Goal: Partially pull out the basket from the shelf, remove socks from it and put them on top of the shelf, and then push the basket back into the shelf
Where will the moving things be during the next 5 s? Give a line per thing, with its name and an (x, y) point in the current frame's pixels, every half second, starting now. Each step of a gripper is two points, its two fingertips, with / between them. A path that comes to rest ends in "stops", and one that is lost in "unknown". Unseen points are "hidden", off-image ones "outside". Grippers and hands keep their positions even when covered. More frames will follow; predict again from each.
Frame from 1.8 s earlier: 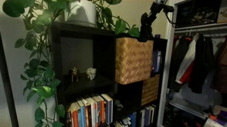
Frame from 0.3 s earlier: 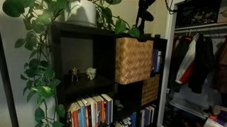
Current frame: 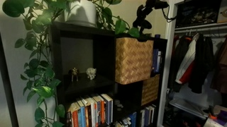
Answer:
black socks: (142, 26) (141, 31) (139, 31) stops
gripper: (142, 19)/(141, 19) (140, 29)/(140, 29) (138, 34)/(138, 34) (140, 31)/(136, 32) (142, 28)/(136, 29) (145, 25)/(139, 26) (147, 25)/(141, 25) (149, 28)/(143, 28) (149, 28)/(143, 29) (150, 26)/(144, 27) (153, 23)/(146, 22)

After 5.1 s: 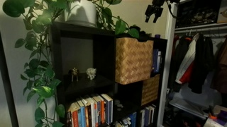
gripper: (154, 23)/(147, 22) (156, 24)/(148, 23) (159, 26)/(150, 25) (162, 31)/(153, 30) (163, 36)/(154, 35) (162, 36)/(153, 35) (159, 42)/(152, 42) (152, 50)/(149, 49) (145, 51)/(145, 51) (141, 52)/(141, 52) (139, 52)/(138, 52)

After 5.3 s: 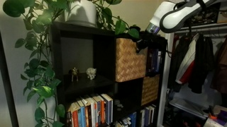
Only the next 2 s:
gripper: (137, 52)/(137, 52) (135, 53)/(135, 53) (137, 53)/(134, 53) (145, 51)/(140, 51) (157, 47)/(150, 48)

